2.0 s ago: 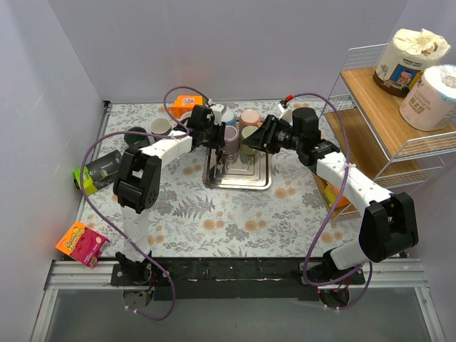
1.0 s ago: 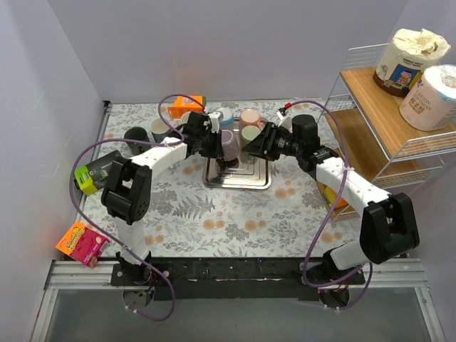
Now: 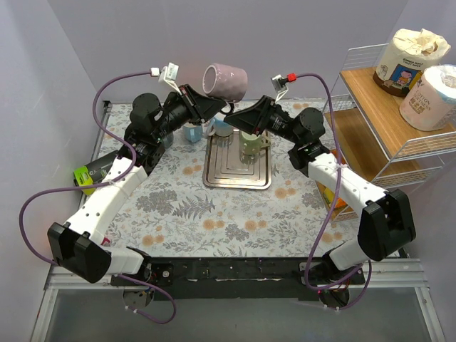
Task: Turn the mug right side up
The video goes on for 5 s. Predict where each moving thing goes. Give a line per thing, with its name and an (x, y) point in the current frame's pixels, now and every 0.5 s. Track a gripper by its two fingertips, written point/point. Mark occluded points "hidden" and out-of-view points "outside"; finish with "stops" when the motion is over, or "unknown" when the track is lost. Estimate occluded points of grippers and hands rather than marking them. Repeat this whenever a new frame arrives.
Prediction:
purple mug: (225, 83) (224, 78) (226, 85) (221, 89) (203, 111) (190, 144) hidden hidden hidden hidden (190, 157)
robot's left gripper: (224, 102)/(226, 102) (223, 99)/(225, 98) (225, 106)/(226, 106) (222, 106)/(227, 106) (185, 129)/(206, 120) (143, 160)/(166, 142) (141, 161)/(165, 143) (141, 161)/(166, 144) (143, 161)/(168, 144) (145, 156)/(170, 140) (158, 150)/(182, 135)
robot's right gripper: (224, 118)/(225, 116) (225, 113)/(224, 111) (225, 110)/(225, 109) (223, 111)/(223, 111) (210, 125)/(211, 125) (197, 157)/(200, 157) (205, 169)/(207, 167) (201, 169)/(203, 168) (197, 169)/(203, 165) (187, 167)/(198, 159) (232, 136)/(247, 130)

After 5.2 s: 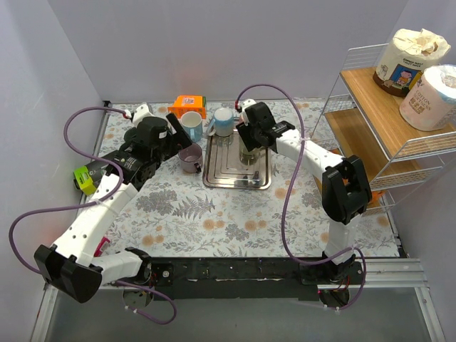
light green mug: (252, 140) (250, 140) (249, 140) (249, 141) (248, 143) (247, 145) (239, 134) (224, 106) (218, 97) (214, 94) (214, 96)
robot's left gripper: (163, 149)/(188, 135) (163, 147)/(188, 134) (166, 144)/(191, 131) (166, 144)/(191, 131) (166, 145)/(191, 132) (167, 144)/(192, 131) (172, 146)/(196, 133) (202, 139)/(221, 135) (217, 122)/(228, 123) (221, 120)/(228, 118) (222, 122)/(226, 121)
robot's right gripper: (249, 144)/(261, 137) (262, 152)/(271, 142) (262, 147)/(268, 136) (259, 148)/(263, 137) (260, 147)/(261, 145) (261, 148)/(262, 146) (249, 147)/(251, 146) (230, 123)/(232, 124) (223, 107)/(223, 108) (219, 113)/(219, 114) (218, 117)/(218, 118)

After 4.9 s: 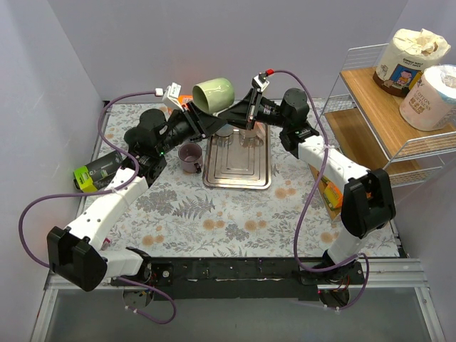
light green mug: (214, 96) (217, 98) (219, 99) (215, 99) (200, 92) (172, 113) hidden hidden hidden hidden (136, 176)
robot's left gripper: (221, 121)/(226, 120) (224, 125)/(226, 124) (224, 123)/(226, 122) (224, 126)/(225, 125) (215, 122)/(217, 121) (172, 144)/(175, 142) (145, 178)/(149, 176) (148, 190)/(151, 188) (145, 194)/(148, 192) (140, 195)/(150, 187) (127, 182)/(147, 166)
robot's right gripper: (218, 116)/(218, 118) (220, 120)/(220, 121) (221, 119)/(220, 120) (221, 120)/(220, 122) (222, 123)/(224, 127) (230, 136)/(236, 140) (233, 141)/(239, 144) (235, 142)/(241, 145) (238, 140)/(249, 142) (249, 141)/(264, 138) (256, 131)/(270, 125)

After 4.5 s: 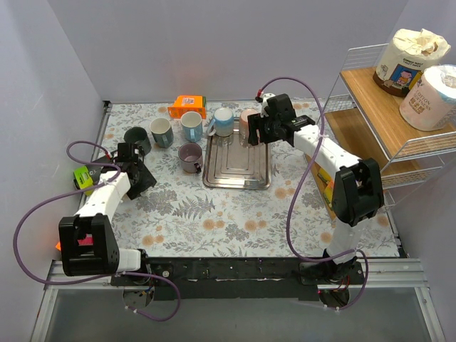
salmon pink mug: (249, 123) (249, 123) (249, 123) (249, 123) (249, 123) (250, 125) (238, 117) (217, 115) (199, 112) stops
robot's left gripper: (139, 195)/(151, 186) (126, 181)/(146, 164) (125, 162)/(147, 144) (132, 161)/(153, 144) (134, 161)/(156, 144) (146, 155)/(167, 139) (181, 148)/(196, 136) (204, 148)/(214, 139) (207, 138)/(214, 130) (205, 138)/(211, 132) (207, 136)/(208, 134)
robot's right gripper: (249, 141)/(264, 137) (256, 132)/(270, 126) (253, 129)/(265, 122) (254, 129)/(263, 124) (260, 127)/(260, 127) (262, 133)/(263, 132) (250, 124)/(251, 124) (227, 128)/(227, 129) (206, 130)/(206, 130) stops

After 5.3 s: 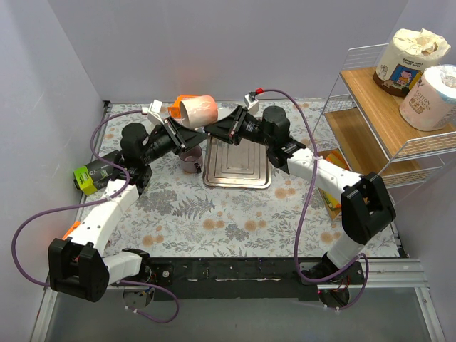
salmon pink mug: (199, 112) (191, 114) (164, 143) (164, 161) hidden (163, 165) stops
robot's left gripper: (206, 136)/(208, 134) (200, 136)/(202, 134) (170, 161)/(173, 159) (168, 178)/(171, 176) (168, 182)/(171, 181) (163, 184)/(172, 181) (157, 171)/(178, 162) (177, 141)/(198, 135) (213, 124)/(229, 124) (209, 122)/(228, 125) (206, 128)/(226, 133)
robot's right gripper: (204, 129)/(205, 130) (201, 132)/(205, 137) (214, 139)/(221, 145) (216, 140)/(224, 147) (216, 144)/(228, 152) (217, 148)/(230, 155) (226, 141)/(241, 146) (227, 134)/(242, 139) (242, 146)/(259, 150) (258, 153)/(274, 157) (261, 154)/(277, 159)

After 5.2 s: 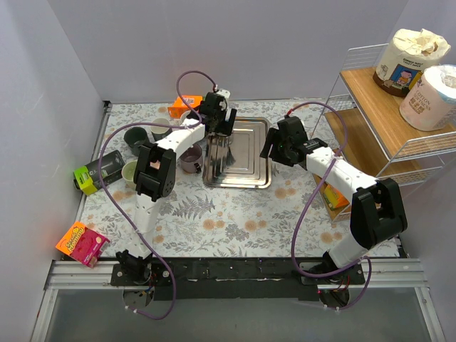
blue and white mug: (223, 122) (225, 122) (225, 122) (226, 122) (226, 122) (235, 119) (243, 74) (254, 61) (254, 65) (252, 68) (247, 73)
robot's left gripper: (207, 124)/(227, 130) (212, 131)/(225, 135) (213, 133)/(224, 136) (215, 130)/(223, 132) (218, 129)/(221, 130) (226, 127)/(230, 127) (234, 87)/(237, 85) (243, 74)/(245, 72) (243, 79)/(245, 76) (241, 83)/(243, 81) (239, 91)/(241, 89)
robot's right gripper: (261, 155)/(277, 160) (262, 157)/(277, 163) (262, 162)/(277, 167) (262, 163)/(276, 168) (261, 165)/(275, 170) (245, 147)/(258, 150) (236, 126)/(245, 128) (233, 94)/(235, 94) (238, 88)/(239, 89) (242, 91)/(242, 91) (239, 97)/(239, 98)

